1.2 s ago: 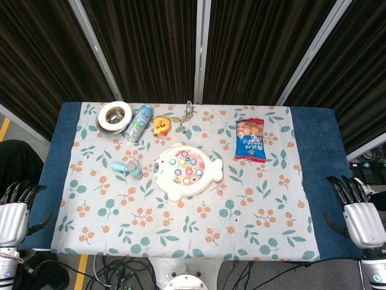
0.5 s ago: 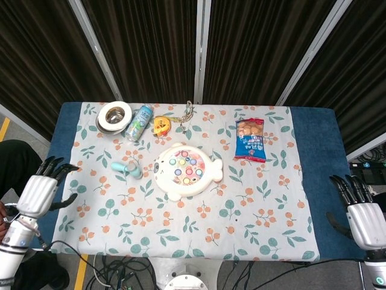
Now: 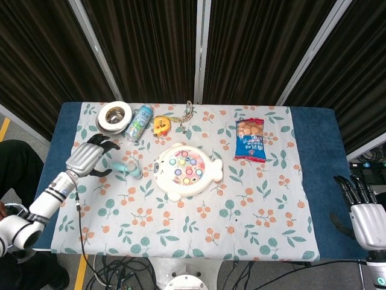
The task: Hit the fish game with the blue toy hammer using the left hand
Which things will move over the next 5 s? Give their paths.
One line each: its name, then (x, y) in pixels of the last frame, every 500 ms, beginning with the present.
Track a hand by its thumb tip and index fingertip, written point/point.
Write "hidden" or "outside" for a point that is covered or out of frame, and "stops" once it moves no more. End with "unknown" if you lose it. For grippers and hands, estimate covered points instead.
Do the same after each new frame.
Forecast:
blue toy hammer: (128, 169) (128, 169) (128, 169) (128, 169) (128, 169) (128, 169) (128, 167) (130, 164) (149, 163) (167, 162) (173, 168)
left robot hand: (112, 170)/(119, 148) (125, 176)/(131, 159) (129, 173)/(134, 161) (130, 173)/(134, 161) (130, 173)/(132, 162) (130, 173)/(131, 162) (131, 172)/(131, 162) (133, 167)/(134, 158) (151, 167)/(154, 157) (168, 166)/(172, 156) (174, 172)/(179, 162)

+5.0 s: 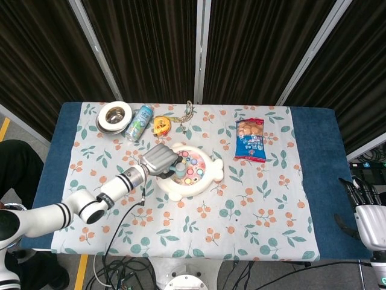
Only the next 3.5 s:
blue toy hammer: (173, 168) (182, 166) (182, 166) (161, 156) (138, 165) (134, 171) stops
left robot hand: (174, 172)/(179, 162) (181, 171)/(186, 160) (182, 170)/(187, 161) (163, 161)/(162, 151) (141, 169)/(140, 160) (137, 175)/(136, 166) (136, 178)/(139, 164) (135, 178)/(143, 161)

